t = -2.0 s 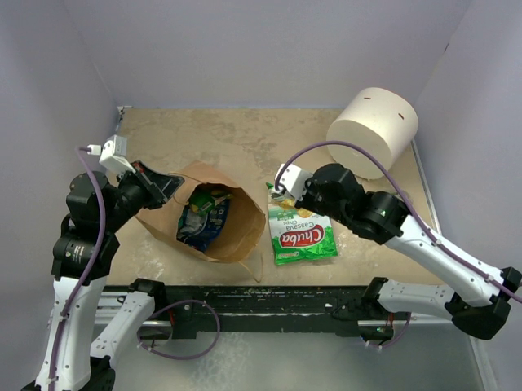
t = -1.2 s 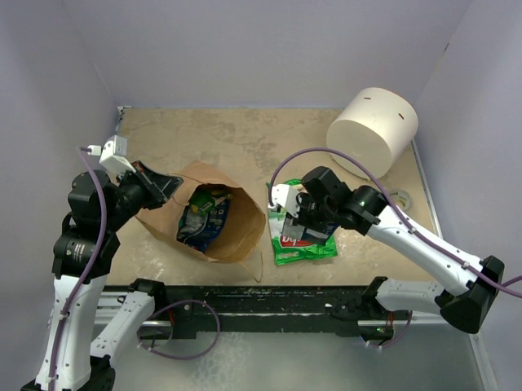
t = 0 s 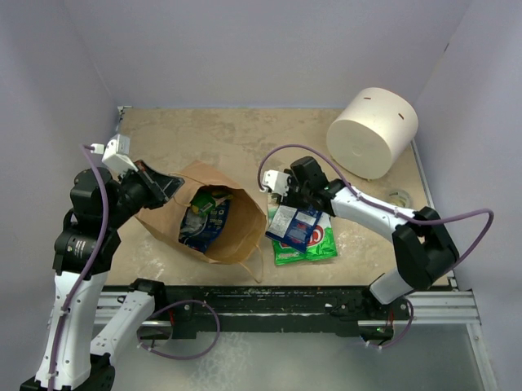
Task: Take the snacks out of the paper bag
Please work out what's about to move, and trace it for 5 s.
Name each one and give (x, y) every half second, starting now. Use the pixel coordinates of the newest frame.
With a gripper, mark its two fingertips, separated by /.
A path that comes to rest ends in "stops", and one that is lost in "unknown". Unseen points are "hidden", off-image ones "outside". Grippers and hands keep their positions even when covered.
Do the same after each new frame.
brown paper bag: (205, 214) (205, 214) (205, 214) (205, 214) (203, 213) (203, 214) (203, 226) (202, 227) (201, 224) stops
small dark blue snack packet: (295, 223) (297, 220) (299, 215) (301, 211) (300, 214) (300, 216) (300, 216) (300, 216) (298, 221) stops
green and yellow candy packet: (208, 204) (207, 204) (205, 205) (204, 205) hidden (201, 204) (194, 217) (194, 218) (207, 224) (214, 222) (222, 236)
large blue and white chip bag: (205, 225) (204, 225) (203, 225) (202, 226) (201, 226) (200, 227) (197, 236) (193, 236) (192, 234) (194, 231) (198, 229)
teal snack packet: (188, 217) hidden hidden hidden hidden hidden (179, 228) (178, 225) (178, 220) stops
robot's left gripper: (182, 179)/(182, 179) (183, 180)/(183, 180) (182, 181)/(182, 181) (185, 182)/(185, 182) (186, 182)/(186, 182) (185, 184)/(185, 184) (176, 186)/(176, 186) (174, 183)/(174, 183) (171, 176)/(171, 176) (173, 171)/(173, 171) (174, 167)/(174, 167)
robot's right gripper: (295, 199)/(299, 183) (304, 190)/(313, 168) (237, 241)/(237, 214) (203, 231)/(201, 209) (194, 219)/(193, 201) (192, 206)/(192, 206) (199, 204)/(199, 204) (203, 214)/(203, 214) (219, 212)/(219, 212) (227, 201)/(227, 201) (226, 230)/(226, 230)

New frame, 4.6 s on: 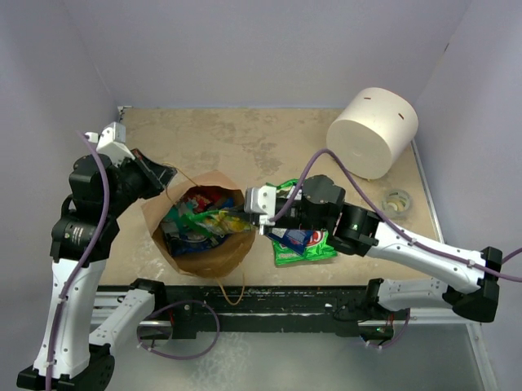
green and yellow candy packet: (216, 222) (227, 237) (278, 196) (308, 193) (294, 208) (300, 216) stops
large blue and white chip bag: (195, 231) (198, 228) (199, 228) (199, 228) (199, 228) (199, 229) (200, 230) (201, 231) (201, 232) (205, 233) (211, 230)
teal snack packet: (179, 219) (179, 217) (179, 217) (179, 217) (179, 217) (180, 217) (183, 219) (183, 220) (184, 220) (191, 221) (197, 222)
robot's left gripper: (174, 169)/(174, 169) (174, 167)/(174, 167) (177, 165)/(177, 165) (177, 165)/(177, 165) (175, 167)/(175, 167) (178, 168)/(178, 168) (181, 176)/(181, 176) (187, 177)/(187, 177) (192, 175)/(192, 175) (208, 176)/(208, 176) (212, 177)/(212, 177)
robot's right gripper: (224, 212)/(224, 212) (234, 226)/(234, 226) (296, 157)/(296, 157) (296, 181)/(296, 181) (309, 190)/(309, 190) (321, 206)/(324, 207) (305, 185)/(326, 182) (228, 242)/(233, 216) (211, 247)/(222, 225) (217, 241)/(232, 228) (237, 225)/(252, 213)

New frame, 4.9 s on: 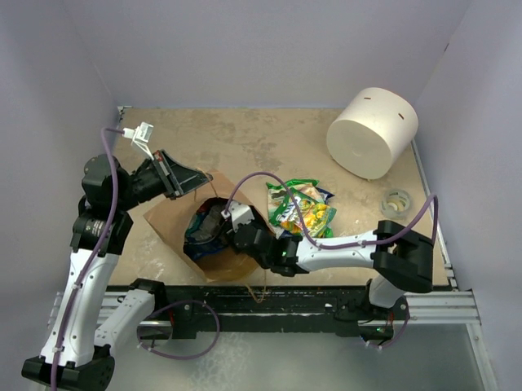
brown paper bag: (206, 227) (207, 226) (209, 225) (210, 226) (210, 224) (207, 219) (203, 214) stops
large blue and white chip bag: (210, 231) (216, 230) (221, 230) (226, 233) (221, 232) (211, 226) (216, 222) (260, 225) (310, 200) (307, 201) (310, 207)
teal snack packet: (197, 222) hidden hidden hidden hidden hidden (180, 218) stops
robot's left gripper: (211, 175)/(211, 175) (212, 175)/(212, 175) (212, 174)/(212, 174) (211, 192)/(211, 192) (203, 199)/(203, 199) (194, 197)/(194, 197) (184, 191)/(184, 191) (178, 179)/(178, 179) stops
robot's right gripper: (231, 232)/(246, 221) (239, 240)/(251, 220) (240, 256)/(230, 234) (233, 263)/(220, 246) (212, 248)/(204, 231) (202, 225)/(201, 222) (202, 217)/(202, 217) (241, 228)/(241, 228) (301, 194)/(301, 194) (300, 187)/(300, 187) (307, 207)/(308, 206)

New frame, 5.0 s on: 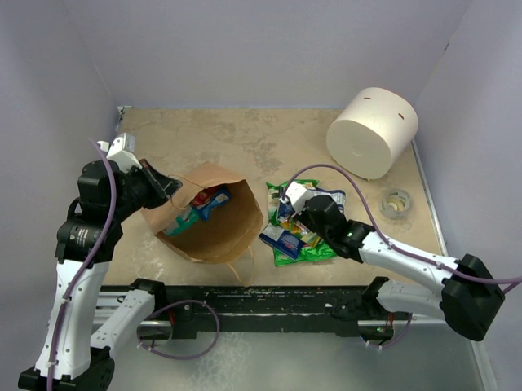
brown paper bag: (202, 214) (203, 214) (206, 218) (206, 218) (206, 218) (205, 215) (199, 211) (186, 210) (186, 211) (195, 231) (195, 228)
large blue and white chip bag: (310, 207) (304, 209) (286, 209) (280, 209) (277, 209) (277, 209) stops
teal snack packet: (181, 220) (181, 220) (186, 222) (185, 222) hidden hidden hidden hidden (165, 226) (184, 222) hidden
robot's left gripper: (180, 182)/(180, 182) (180, 184)/(180, 184) (194, 191)/(194, 191) (194, 190)/(194, 190) (193, 196)/(193, 196) (198, 188)/(198, 188) (202, 186)/(202, 186) (197, 194)/(197, 194) (176, 209)/(176, 209) stops
robot's right gripper: (306, 210)/(307, 208) (296, 230)/(301, 215) (262, 240)/(261, 222) (222, 251)/(219, 233) (197, 234)/(197, 216) (176, 213)/(187, 194) (164, 216)/(178, 195) (159, 212)/(162, 208) (180, 196)/(180, 196) (191, 212)/(191, 212) (177, 234)/(175, 212)

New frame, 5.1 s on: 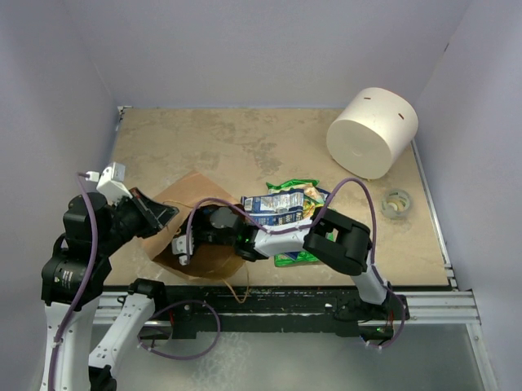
brown paper bag: (195, 227) (191, 222) (193, 227) (196, 224) (201, 216) (208, 215) (215, 221) (208, 216) (197, 213) (181, 209) (157, 218)
teal snack packet: hidden hidden hidden hidden (173, 225) (183, 225) (191, 228) (188, 221) (193, 199) (202, 166) (282, 152)
red snack packet: hidden hidden hidden hidden (198, 197) (202, 195) (207, 199) hidden hidden (182, 216) hidden
bright blue snack bar: hidden hidden (205, 212) (207, 207) (211, 200) (219, 198) (233, 203) (226, 205) (215, 211) (199, 219) (153, 214)
robot's left gripper: (177, 208)/(177, 208) (180, 203)/(180, 203) (184, 191)/(184, 191) (192, 186)/(192, 186) (188, 194)/(188, 194) (176, 195)/(176, 195) (172, 190)/(172, 190) (168, 183)/(168, 183) (152, 160)/(152, 160) (134, 153)/(134, 153) (119, 151)/(119, 151)
robot's right gripper: (172, 235)/(169, 212) (158, 230)/(151, 206) (168, 241)/(169, 213) (160, 225)/(172, 200) (170, 209)/(175, 203) (183, 203)/(183, 203) (186, 214)/(186, 214) (189, 210)/(189, 210) (193, 201)/(193, 201) (206, 154)/(206, 154) (299, 141)/(299, 141)

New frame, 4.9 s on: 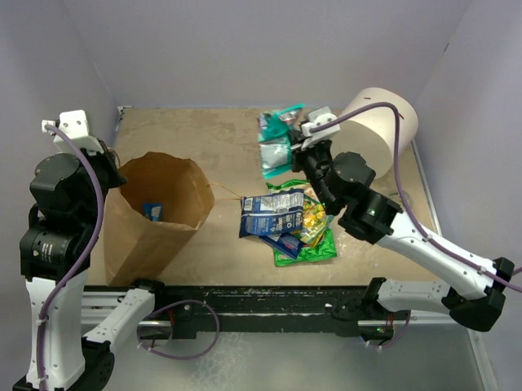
brown paper bag: (153, 216) (170, 225) (178, 230) (178, 232) (179, 229) (183, 214) (187, 199) (189, 194) (188, 199) (188, 204) (188, 207)
teal snack packet: (279, 141) (296, 194) (303, 210) (305, 216) (306, 218) (306, 218) (306, 218) (306, 216) (305, 213) (305, 210) (305, 209)
bright blue snack bar: (153, 214) hidden hidden hidden hidden hidden (190, 189) (190, 191) (188, 195) (187, 200) (186, 203)
robot's left gripper: (112, 151)/(112, 151) (180, 166)/(180, 166) (202, 191)/(202, 191) (189, 197)/(189, 197) (186, 200)/(186, 200) (182, 192)/(182, 192) (174, 174)/(174, 174) (167, 170)/(167, 170) (178, 187)/(178, 187) stops
robot's right gripper: (287, 130)/(287, 130) (304, 187)/(304, 187) (307, 200)/(308, 200) (297, 200)/(319, 193) (237, 204)/(247, 180) (212, 181)/(216, 171) (222, 166)/(222, 166) (226, 188)/(226, 187) (243, 211)/(251, 186) (208, 254)/(202, 233) (181, 222)/(180, 204)

